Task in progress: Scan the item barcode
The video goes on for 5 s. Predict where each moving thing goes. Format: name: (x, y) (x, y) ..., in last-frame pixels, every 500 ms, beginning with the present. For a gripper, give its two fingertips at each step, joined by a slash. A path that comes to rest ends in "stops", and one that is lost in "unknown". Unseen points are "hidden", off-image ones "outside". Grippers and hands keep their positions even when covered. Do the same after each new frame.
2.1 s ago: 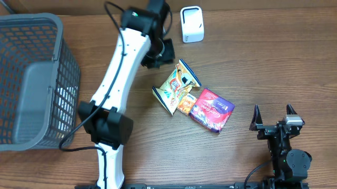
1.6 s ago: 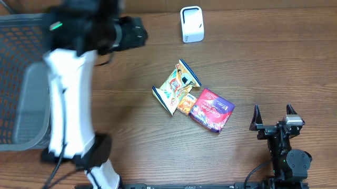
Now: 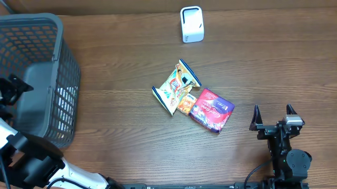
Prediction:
white tube with gold cap: (64, 108) (64, 108) (64, 108) (59, 105) (54, 103) (44, 83) (106, 57) (168, 30) (215, 45) (235, 64) (235, 80)
robot's left gripper: (13, 115)/(32, 91) (41, 126)/(58, 106) (57, 128)/(70, 113) (61, 121)/(66, 116) (58, 116)/(59, 116) (23, 81)/(23, 81) (43, 36)/(43, 36) (162, 35)/(162, 35) (225, 48)/(225, 48) (235, 72)/(235, 72) (235, 79)/(236, 79)

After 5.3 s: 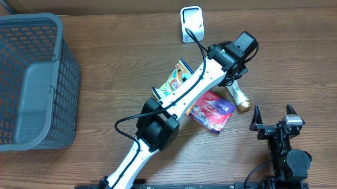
robot's left gripper: (230, 76)/(232, 75) (223, 73)/(236, 68) (197, 45)/(232, 43) (167, 64)/(203, 67) (113, 51)/(147, 41) (47, 61)/(76, 38) stops
robot's right gripper: (257, 106)/(287, 105) (257, 106)/(287, 105) (257, 106)/(287, 105) (257, 106)/(287, 105) (257, 106)/(287, 105) (256, 105)/(287, 104) (232, 122)/(258, 102) (231, 133)/(256, 107) (244, 79)/(268, 62) (241, 71)/(263, 65) (232, 94)/(246, 83)

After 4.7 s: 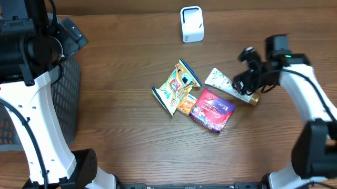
white tube with gold cap: (231, 87) (232, 86) (232, 85) (233, 84) (234, 84) (235, 83) (235, 83) (233, 81) (221, 70) (209, 60) (207, 57)
robot's right gripper: (233, 88)/(251, 78) (233, 91)/(246, 81) (234, 93)/(246, 86) (236, 92)/(247, 89) (233, 87)/(248, 84) (232, 90)/(244, 85) (232, 92)/(242, 86) (235, 89)/(239, 87) (228, 70)/(231, 70) (205, 62)/(206, 62) (204, 60)/(204, 61)

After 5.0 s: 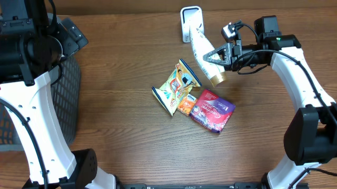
white tube with gold cap: (207, 57) (208, 54) (208, 52) (200, 24) (201, 19) (199, 17) (201, 14) (225, 12) (329, 18) hidden hidden
robot's right gripper: (204, 60)/(204, 60) (204, 59)/(204, 60) (205, 55)/(206, 56) (196, 23)/(198, 24) (198, 22)/(199, 23) (196, 25)/(198, 25) (193, 19)/(196, 19) (215, 19)/(217, 19) (325, 48)/(327, 50) outside outside

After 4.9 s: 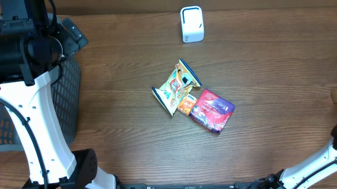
yellow packet with blue edges: (176, 87) (176, 87) (176, 87) (176, 87) (176, 87) (176, 87) (176, 87) (176, 87) (177, 87) (173, 88) (162, 89)
small orange packet: (186, 104) (186, 104) (186, 104) (186, 104) (186, 104) (186, 104) (186, 104) (186, 104) (187, 106) (187, 110) (187, 111)
robot's left gripper: (47, 62)/(76, 39) (47, 62)/(76, 39) (47, 62)/(76, 39) (47, 62)/(76, 39) (47, 62)/(76, 39) (47, 62)/(76, 39) (132, 63)/(138, 60) (159, 91)/(159, 91) (161, 96)/(162, 96) (148, 97)/(148, 97) (162, 90)/(162, 90)
robot's right gripper: outside outside (249, 30)/(266, 36) (194, 61)/(197, 61) (181, 78)/(181, 78) (185, 74)/(185, 74) (185, 73)/(185, 73) (189, 70)/(189, 70) (184, 79)/(184, 79) (186, 89)/(186, 89) (173, 91)/(173, 91)

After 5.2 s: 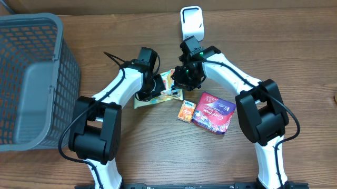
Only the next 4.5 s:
yellow packet with blue edges: (157, 90) (145, 90) (145, 91) (147, 90) (152, 89) (158, 88) (159, 90) (161, 89) (160, 90) (158, 91)
robot's left gripper: (157, 94)/(157, 94) (143, 92)/(143, 92) (131, 84)/(131, 84) (124, 88)/(124, 88) (140, 84)/(140, 84) (150, 83)/(150, 83) (127, 95)/(127, 95) (137, 74)/(137, 74) (145, 84)/(145, 84) (124, 76)/(124, 76)
robot's right gripper: (177, 87)/(177, 87) (190, 84)/(190, 84) (161, 75)/(161, 75) (164, 85)/(164, 85) (180, 81)/(180, 81) (180, 82)/(180, 82) (181, 82)/(181, 82) (181, 76)/(181, 76) (170, 83)/(170, 83) (183, 86)/(183, 86)

